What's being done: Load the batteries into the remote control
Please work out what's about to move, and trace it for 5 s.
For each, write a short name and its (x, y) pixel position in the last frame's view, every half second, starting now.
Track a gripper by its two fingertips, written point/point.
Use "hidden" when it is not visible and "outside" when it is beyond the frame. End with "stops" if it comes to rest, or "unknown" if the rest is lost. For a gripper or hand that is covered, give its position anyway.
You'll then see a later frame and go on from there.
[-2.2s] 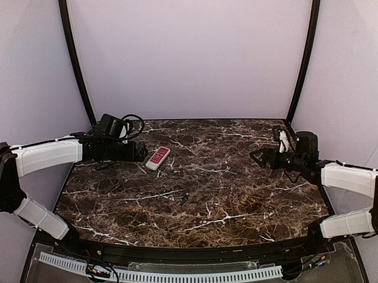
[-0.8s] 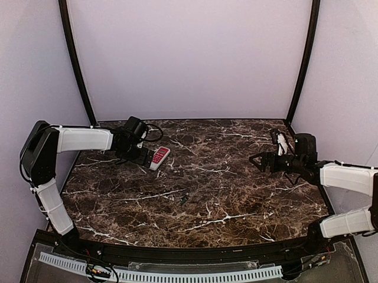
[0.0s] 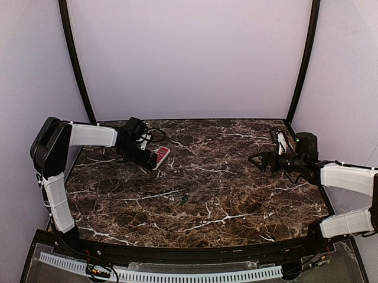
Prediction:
white remote control with red face: (158, 158) (158, 158) (166, 156) (188, 156) (208, 162) (214, 163) (215, 158) (216, 152) (218, 148) (220, 153) (223, 157)
left gripper: (155, 169)/(147, 163) (157, 169)/(148, 164) (165, 165)/(156, 161) (182, 166)/(176, 160) (199, 173)/(194, 165) (203, 174)/(198, 166) (204, 173)/(195, 156) (207, 169)/(198, 150) (216, 161)/(213, 160) (214, 155)/(212, 157) (215, 156)/(212, 158)
right gripper: (248, 159)/(249, 157) (248, 159)/(249, 157) (248, 156)/(249, 154) (246, 145)/(247, 143) (235, 145)/(237, 143) (226, 153)/(229, 148) (224, 152)/(227, 148) (225, 148)/(228, 147) (228, 143)/(231, 144) (230, 147)/(233, 148) (236, 153)/(238, 152)

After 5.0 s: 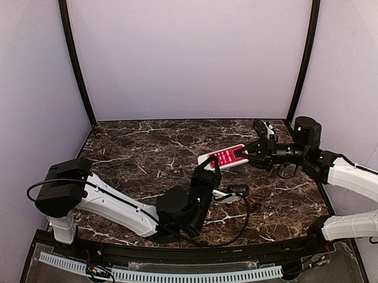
white remote control with red face: (223, 157) (223, 159) (207, 134) (208, 154) (213, 168) (218, 172) (223, 162) (228, 148) stops
white battery cover: hidden hidden hidden (190, 173) (193, 176) (198, 180) (204, 167) (210, 147) (210, 142) stops
left gripper: (215, 156)/(212, 158) (215, 156)/(212, 158) (199, 139)/(196, 135) (200, 163)/(196, 155) (205, 177)/(201, 170) (210, 182)/(205, 174) (202, 169)/(200, 164) (191, 150)/(191, 148) (199, 144)/(198, 142) (201, 145)/(200, 143) (204, 146)/(202, 143)
right gripper: (236, 153)/(238, 152) (241, 128)/(241, 140) (255, 117)/(256, 123) (256, 139)/(253, 131) (247, 156)/(245, 145) (235, 168)/(238, 160) (234, 161)/(238, 156) (238, 148)/(240, 145) stops

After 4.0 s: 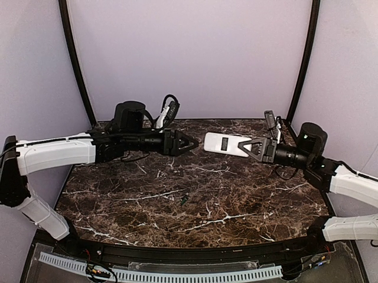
white remote control with red face: (228, 144) (227, 145) (226, 146) (225, 147) (224, 148) (224, 149) (223, 150) (224, 150) (225, 150) (225, 151) (223, 156)
white battery cover: (210, 142) (209, 143) (208, 144) (207, 144) (206, 145) (206, 146) (206, 148) (206, 148) (207, 148) (207, 149) (207, 155)
left gripper: (199, 144)/(198, 142) (201, 145)/(200, 143) (204, 146)/(202, 143) (206, 146)/(204, 144) (208, 147)/(206, 145) (209, 147)/(207, 145) (208, 146)/(206, 144) (208, 146)/(206, 144) (207, 146)/(205, 145) (206, 147)/(205, 145) (203, 150)/(202, 148)
right gripper: (238, 145)/(240, 143) (237, 146)/(240, 144) (236, 147)/(239, 145) (236, 147)/(238, 146) (235, 148)/(237, 146) (234, 149)/(237, 147) (234, 150)/(236, 149) (235, 150)/(237, 148) (235, 150)/(238, 148) (235, 151)/(237, 149) (233, 156)/(235, 154)

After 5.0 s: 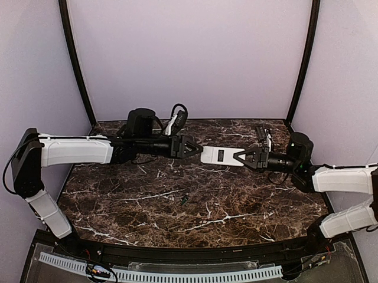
white remote control with red face: (223, 156) (223, 158) (223, 159) (222, 161) (222, 162) (222, 164) (221, 165) stops
white battery cover: (207, 154) (207, 156) (207, 158) (206, 160) (206, 162) (206, 164) (206, 165) stops
left gripper: (203, 150)/(202, 148) (203, 152)/(202, 150) (203, 155)/(202, 153) (203, 157)/(202, 155) (203, 159)/(202, 158) (203, 162)/(202, 160) (203, 164)/(202, 162) (203, 167)/(202, 165) (205, 167)/(203, 165) (207, 166)/(206, 164) (209, 165)/(207, 164)
right gripper: (233, 156)/(235, 154) (232, 157)/(235, 155) (232, 159)/(234, 157) (231, 160)/(234, 158) (231, 161)/(233, 160) (231, 163)/(233, 161) (230, 164)/(233, 163) stops

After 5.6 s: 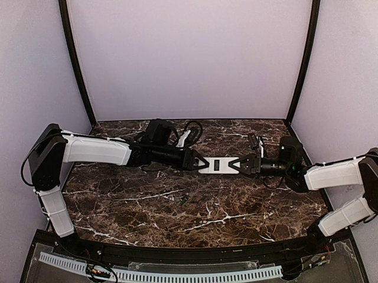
white remote control with red face: (219, 166) (221, 164) (222, 163) (222, 165) (222, 166) (221, 166) (221, 166) (222, 167) (224, 168) (225, 172) (228, 181)
white battery cover: (204, 166) (206, 164) (207, 163) (207, 165) (207, 166) (206, 166) (206, 166) (195, 174) (170, 190) (163, 192) hidden
left gripper: (210, 165)/(208, 163) (208, 164)/(207, 162) (207, 163)/(206, 161) (206, 162)/(204, 161) (203, 164)/(202, 162) (201, 166)/(200, 164) (203, 165)/(202, 163) (205, 164)/(204, 162) (199, 167)/(198, 165) (182, 181)/(182, 179) (177, 196)/(178, 193)
right gripper: (228, 165)/(230, 163) (230, 163)/(232, 161) (231, 162)/(234, 161) (231, 164)/(233, 163) (231, 165)/(233, 163) (231, 165)/(233, 163) (231, 165)/(233, 163) (231, 166)/(233, 164) (231, 167)/(234, 165) (233, 170)/(235, 168) (236, 179)/(239, 177)

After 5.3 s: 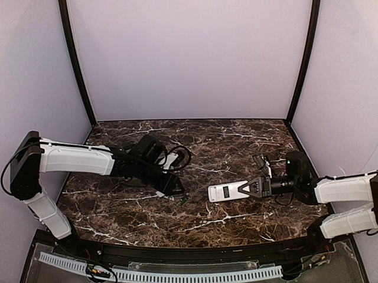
white remote control with red face: (229, 192) (230, 193) (230, 193) (230, 193) (230, 193) (230, 192) (231, 181) (230, 168) (228, 167) (227, 165) (228, 163)
small green battery: (185, 198) (185, 198) (185, 198) (185, 198) (185, 198) (185, 198) hidden hidden hidden hidden (180, 215)
left gripper: (184, 193)/(185, 190) (185, 187)/(187, 184) (186, 194)/(190, 191) (185, 195)/(190, 192) (184, 197)/(189, 194) (183, 195)/(187, 193) (191, 175)/(192, 173) (204, 153)/(203, 151) (212, 156)/(211, 155) (214, 154)/(213, 152) (215, 154)/(213, 153)
right gripper: (238, 189)/(240, 187) (238, 192)/(240, 189) (239, 191)/(240, 189) (239, 191)/(240, 189) (239, 191)/(241, 189) (239, 190)/(241, 188) (239, 181)/(241, 179) (240, 169)/(242, 167) (237, 168)/(240, 166) (236, 166)/(239, 164) (237, 165)/(240, 163)

